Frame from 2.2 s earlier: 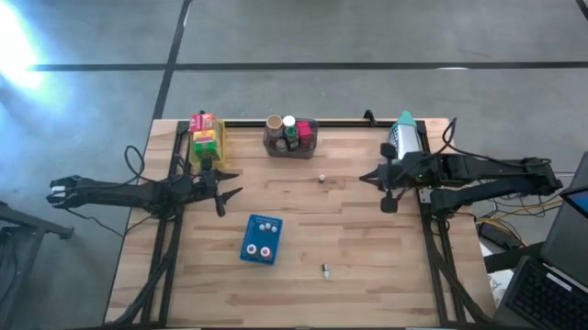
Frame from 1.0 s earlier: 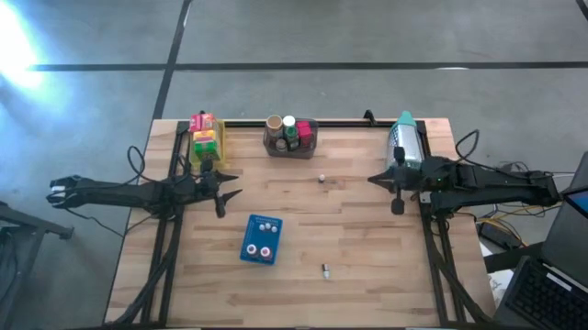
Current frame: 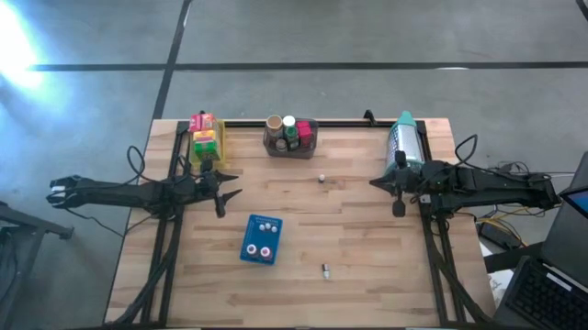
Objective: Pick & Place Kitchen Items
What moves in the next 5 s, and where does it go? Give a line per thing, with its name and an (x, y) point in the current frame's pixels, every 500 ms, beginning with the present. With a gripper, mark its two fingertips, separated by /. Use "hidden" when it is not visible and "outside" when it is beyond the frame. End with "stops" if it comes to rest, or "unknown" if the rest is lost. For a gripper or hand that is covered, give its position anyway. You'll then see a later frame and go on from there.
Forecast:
robot's left gripper: (238, 177)/(242, 190) (238, 177)/(242, 190) (240, 180)/(242, 192) (245, 188)/(245, 201) (257, 185)/(257, 199) (262, 185)/(262, 198) (279, 176)/(281, 189) (310, 171)/(313, 183) (314, 167)/(319, 177) (317, 170)/(321, 181) (318, 170)/(323, 181)

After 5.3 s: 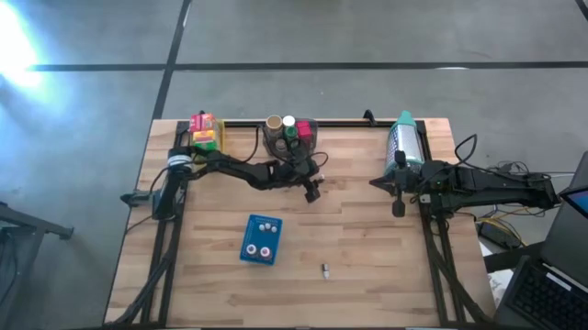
small silver and black battery: (322, 179) (322, 179) (322, 179) (322, 179) (322, 179) (322, 179) (321, 180) (313, 185) (288, 189) (259, 191) (250, 201)
robot's left gripper: (318, 169)/(323, 179) (321, 172)/(324, 183) (319, 172)/(323, 183) (321, 170)/(325, 181) (321, 171)/(325, 180) (322, 175)/(323, 179) (322, 177)/(324, 181) (321, 183)/(321, 188) (292, 186)/(291, 192) (261, 188)/(260, 193) (253, 198)/(252, 203)

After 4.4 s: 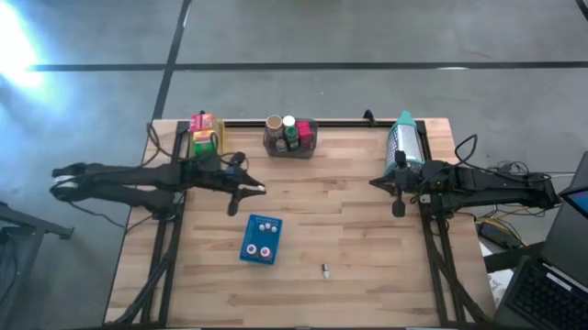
small silver and black battery: (261, 189) (251, 199) (248, 210) (252, 220) (256, 223) (256, 222) (255, 220) (259, 206) (261, 187) stops
robot's left gripper: (265, 186)/(265, 191) (254, 196)/(252, 201) (252, 207)/(250, 213) (256, 218)/(253, 223) (261, 222)/(258, 226) (260, 221)/(257, 226) (258, 219)/(256, 224) (265, 203)/(264, 208) (265, 185)/(265, 190) stops

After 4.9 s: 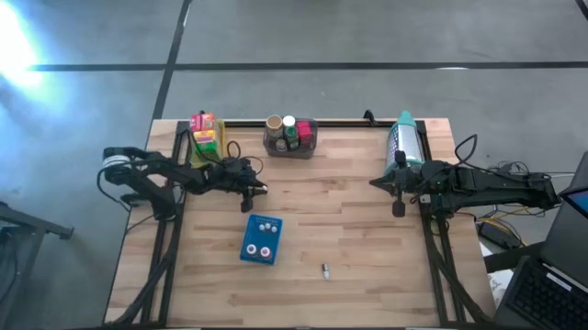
robot's left gripper: (266, 188)/(267, 192) (265, 186)/(266, 195) (259, 180)/(259, 190) (262, 176)/(261, 186) (264, 184)/(262, 192) (264, 186)/(263, 194) (265, 185)/(263, 193) (264, 187)/(264, 192) (264, 187)/(263, 191) (265, 185)/(265, 189) (264, 181)/(264, 185)

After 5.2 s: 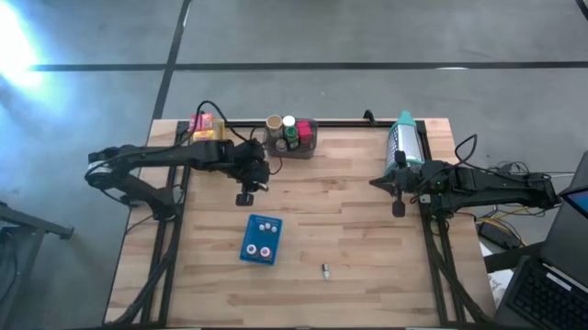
small silver and black battery: (266, 187) (263, 192) (254, 197) (252, 209) (253, 217) (254, 220) (255, 223) stops
robot's left gripper: (265, 183)/(264, 188) (263, 187)/(262, 192) (253, 193)/(252, 197) (252, 203)/(251, 208) (256, 215)/(255, 220) (255, 217)/(254, 221) (255, 219)/(254, 224) (258, 223)/(257, 228) (258, 223)/(257, 228) (256, 221)/(254, 229) (261, 213)/(259, 222)

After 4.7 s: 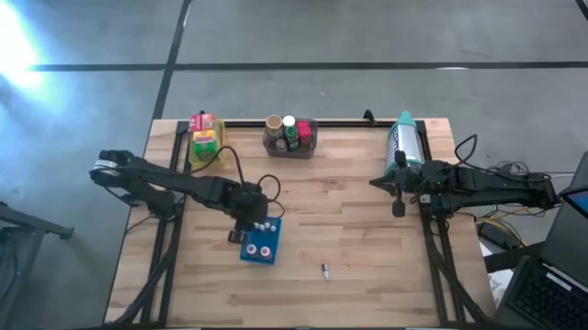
robot's left gripper: (257, 217)/(255, 226) (270, 206)/(268, 215) (273, 184)/(273, 194) (258, 177)/(258, 186) (245, 169)/(246, 179) stops
robot's right gripper: (369, 183)/(369, 183) (369, 183)/(369, 183) (369, 183)/(369, 183) (367, 179)/(367, 179) (356, 172)/(356, 172) (341, 177)/(341, 177) (326, 174)/(326, 174) (321, 175)/(322, 169) (318, 176)/(321, 162) (313, 182)/(315, 169) (311, 203)/(316, 193)

